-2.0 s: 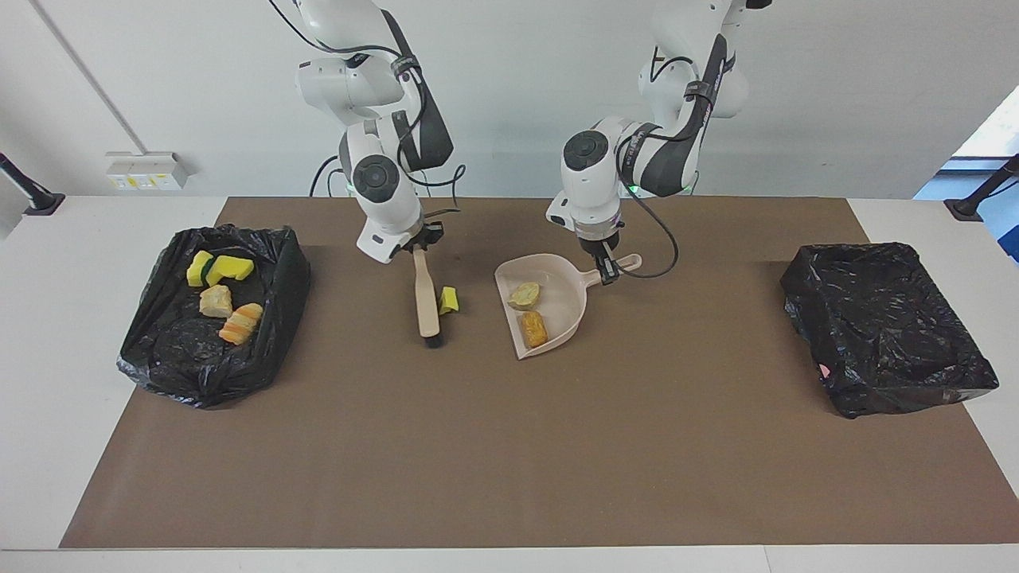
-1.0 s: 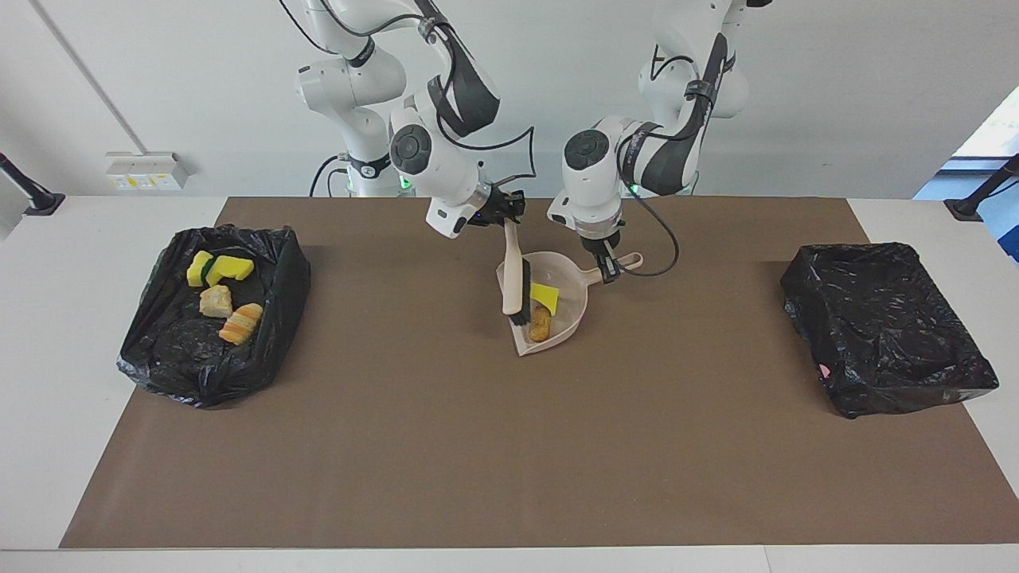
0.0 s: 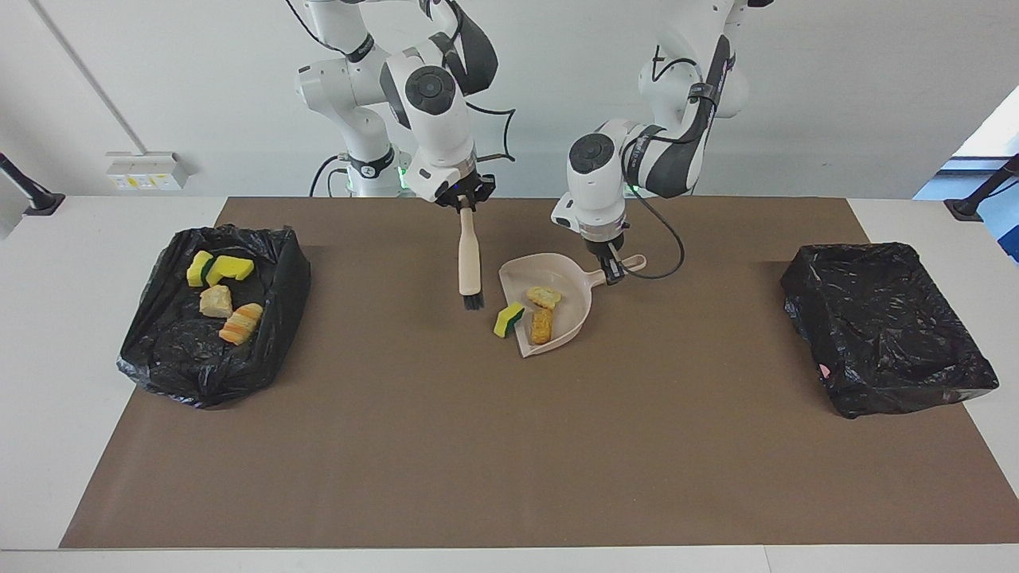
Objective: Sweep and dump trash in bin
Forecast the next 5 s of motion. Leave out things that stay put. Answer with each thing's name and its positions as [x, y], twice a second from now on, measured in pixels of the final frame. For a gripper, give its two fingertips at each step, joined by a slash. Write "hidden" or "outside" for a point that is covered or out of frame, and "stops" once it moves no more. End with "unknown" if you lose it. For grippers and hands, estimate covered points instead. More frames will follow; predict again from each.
beige hand brush: [470, 256] [508, 277] [508, 263] [489, 251] [510, 231] [529, 239] stops
beige dustpan: [549, 299] [553, 301] [553, 301] [563, 312] [608, 320] [715, 308] [817, 289] [894, 277] [944, 270] [952, 275] [961, 274]
yellow-green sponge piece: [508, 320] [538, 306] [548, 307] [558, 318] [603, 321] [702, 308] [799, 285] [871, 271] [885, 280] [869, 307] [874, 315]
pale yellow food piece: [543, 296] [559, 294] [565, 291] [577, 299] [626, 304] [732, 294] [836, 280] [913, 270] [961, 264] [920, 281] [884, 286]
orange-brown nugget: [541, 325] [549, 328] [551, 328] [566, 339] [618, 345] [728, 339] [826, 320] [899, 306] [939, 301] [916, 320] [906, 333]
robot's left gripper: [607, 273]/[612, 284] [609, 273]/[615, 284] [609, 274]/[614, 285] [619, 281]/[626, 292] [673, 280]/[683, 291] [781, 270]/[793, 282] [912, 258]/[925, 271] outside outside outside outside
robot's right gripper: [444, 236]/[455, 234] [486, 232]/[497, 229] [486, 216]/[497, 213] [485, 203]/[496, 203] [502, 186]/[513, 186] [522, 200]/[532, 200] [516, 205]/[526, 205] [514, 207]/[531, 207] [514, 209]/[551, 207] [471, 243]/[513, 244] [425, 260]/[471, 264]

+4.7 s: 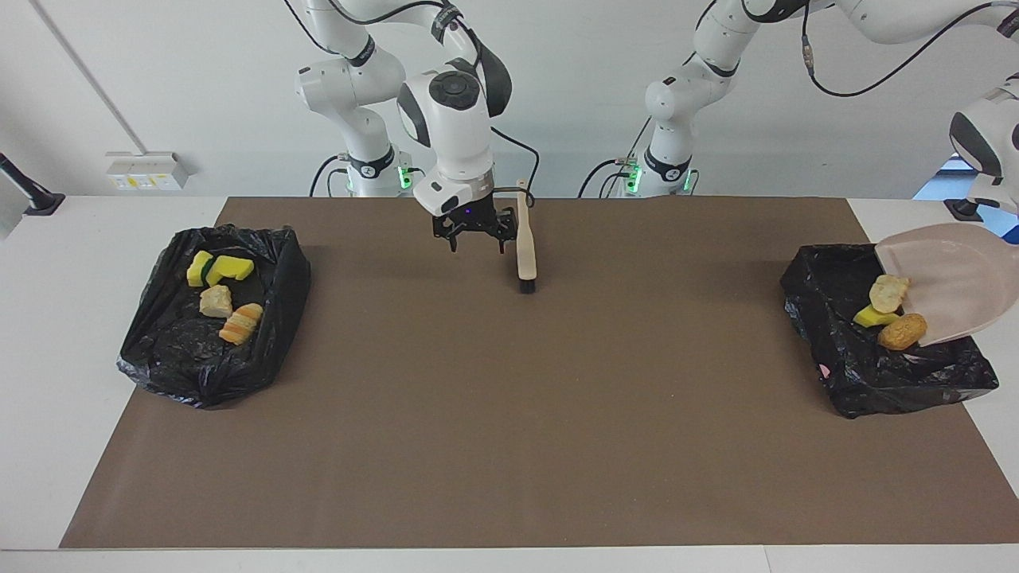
beige dustpan: [954, 279] [966, 271] [939, 285] [846, 321] [733, 352] [645, 382] [589, 404] [547, 408] [535, 409] [539, 413] [540, 416]
pale yellow food piece: [888, 293] [881, 282] [877, 275] hidden [877, 275] stops
robot's left gripper: outside outside outside [907, 258]/[925, 269] [760, 277]/[778, 284] [640, 307]/[657, 310] [577, 329]/[594, 331] [543, 338]/[559, 340] [530, 337]/[545, 339] [539, 343]/[555, 345] [530, 342]/[567, 346]
robot's right gripper: [456, 250]/[500, 251] [391, 262]/[440, 265] [293, 236]/[346, 243] [218, 180]/[274, 187] [203, 159]/[259, 168] stops

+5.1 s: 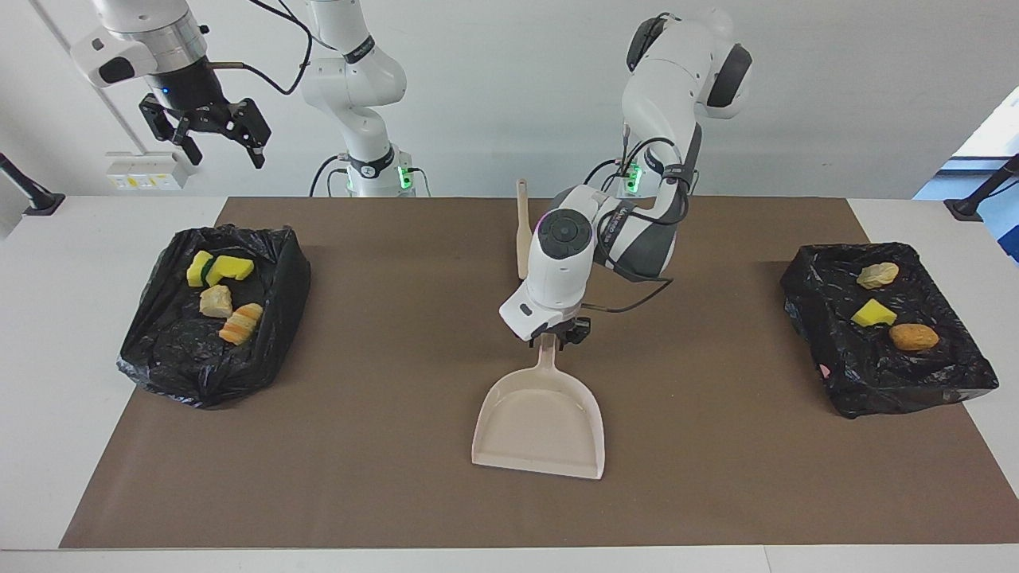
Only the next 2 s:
robot's left gripper: [534, 340]/[580, 344] [639, 296]/[692, 295] [720, 194]/[778, 194] [779, 160]/[838, 162] [798, 169]/[857, 171]

